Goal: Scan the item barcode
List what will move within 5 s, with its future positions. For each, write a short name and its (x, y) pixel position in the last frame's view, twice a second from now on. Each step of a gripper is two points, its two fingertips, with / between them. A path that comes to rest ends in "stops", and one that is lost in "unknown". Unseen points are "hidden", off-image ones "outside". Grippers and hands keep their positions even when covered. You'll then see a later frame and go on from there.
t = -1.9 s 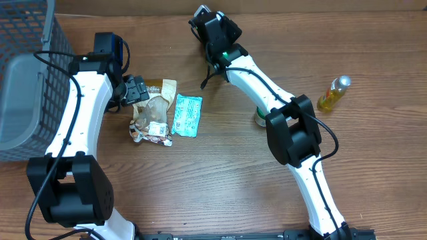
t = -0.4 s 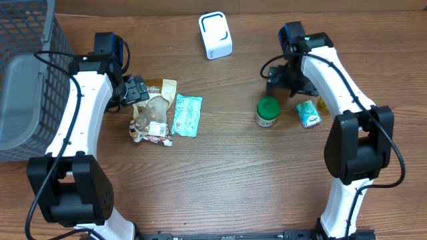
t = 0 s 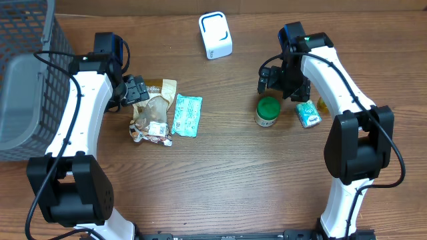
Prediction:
jar with green lid: (268, 111) (268, 111) (268, 111) (266, 111) (265, 111) (255, 114) (230, 122) (217, 127) (220, 124) stops
robot's right gripper: (261, 92)/(291, 99) (255, 103)/(284, 110) (255, 106)/(285, 113) (251, 110)/(278, 113) (255, 110)/(279, 113) (254, 112)/(272, 114) (215, 128)/(233, 125) (215, 129)/(233, 125) (214, 128)/(238, 123) (208, 125)/(238, 120) (211, 124)/(240, 120)

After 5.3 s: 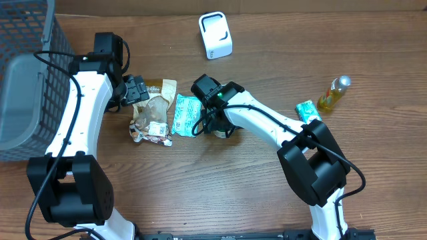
jar with green lid: (222, 123) (222, 123) (222, 122) (227, 116) (227, 109) (216, 74) (205, 39) (209, 9) (210, 7) (212, 7) (214, 14)
robot's right gripper: (213, 126)/(239, 122) (214, 125)/(235, 122) (215, 125)/(234, 122) (219, 114)/(239, 112) (220, 115)/(240, 113) (216, 117)/(237, 115) (193, 52)/(215, 48) (205, 13)/(225, 12) (208, 5)/(226, 6) (205, 6)/(224, 6) (211, 17)/(228, 17)

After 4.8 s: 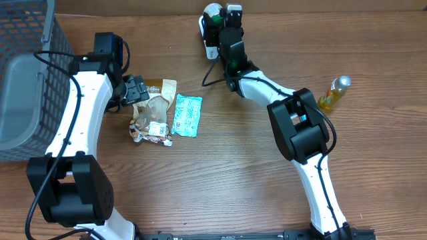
jar with green lid: (214, 14) (215, 14) hidden hidden hidden (282, 131) (292, 138) stops
robot's right gripper: (210, 16)/(227, 16) (210, 16)/(227, 16) (209, 6)/(226, 6) outside (254, 90)/(274, 88) (277, 139)/(296, 138) (274, 136)/(306, 136) (239, 81)/(269, 85) (212, 88)/(241, 90) (212, 88)/(241, 90) (210, 90)/(238, 92)

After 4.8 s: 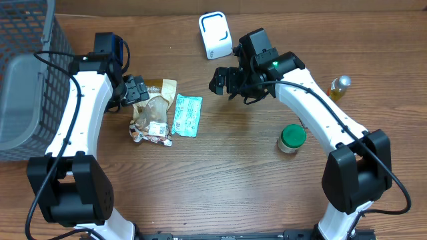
flat teal wipes packet: (187, 115) (187, 115) (187, 115) (187, 115) (187, 115) (187, 115) (187, 115) (194, 119) (199, 123) (202, 124) (205, 126)
robot's left gripper: (109, 109)/(140, 98) (109, 101)/(140, 89) (145, 92)/(157, 85) (183, 103)/(183, 103) (175, 103)/(175, 103) (180, 105)/(180, 105) (183, 116)/(183, 116) (199, 121)/(199, 121) (187, 106)/(188, 106) (181, 114)/(181, 114) (197, 110)/(197, 110)
robot's right gripper: (212, 88)/(241, 90) (208, 92)/(235, 95) (207, 92)/(234, 95) (207, 92)/(234, 95) (207, 92)/(234, 95) (209, 92)/(236, 95) (220, 85)/(249, 89) (235, 83)/(264, 89) (236, 85)/(265, 91) (237, 88)/(266, 94) (237, 88)/(266, 94)

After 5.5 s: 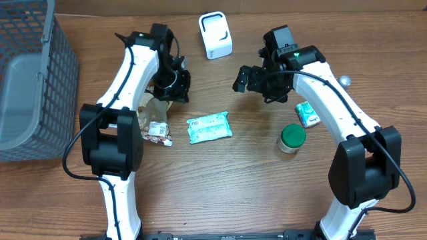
flat teal wipes packet: (209, 127) (209, 127) (209, 127) (209, 128) (209, 128) (209, 128) (209, 128) (209, 128) (208, 129) (207, 129) (206, 116)
robot's left gripper: (188, 101)/(188, 101) (187, 114)/(187, 114) (191, 125)/(191, 125) (195, 133)/(195, 133) (195, 138)/(195, 138) (197, 126)/(198, 126) (194, 128)/(194, 128) (194, 128)/(194, 128) (194, 129)/(194, 129) (193, 129)/(193, 129) (179, 89)/(179, 89)
robot's right gripper: (236, 88)/(264, 95) (236, 88)/(264, 95) (236, 88)/(264, 95) (234, 85)/(262, 91) (229, 90)/(256, 97) (224, 108)/(249, 112) (219, 118)/(233, 121) (213, 119)/(223, 123) (213, 119)/(218, 122) (214, 121)/(217, 122) (213, 120)/(213, 120)

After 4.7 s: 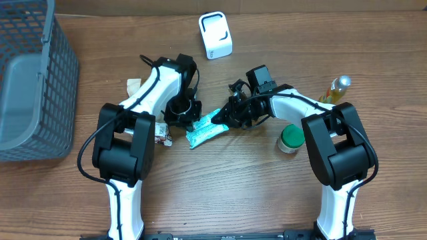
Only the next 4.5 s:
flat teal wipes packet: (207, 129) (207, 103) hidden hidden hidden hidden hidden hidden (251, 110) (258, 118)
robot's left gripper: (191, 130)/(191, 130) (154, 55)/(155, 55) (110, 50)/(142, 39) stops
robot's right gripper: (214, 122)/(215, 122) (215, 96)/(216, 96) (215, 29)/(215, 28) (212, 15)/(212, 15) (217, 15)/(217, 15) (219, 23)/(219, 23) (216, 38)/(216, 38) (214, 38)/(214, 38) (243, 65)/(243, 65) (258, 108)/(259, 108)

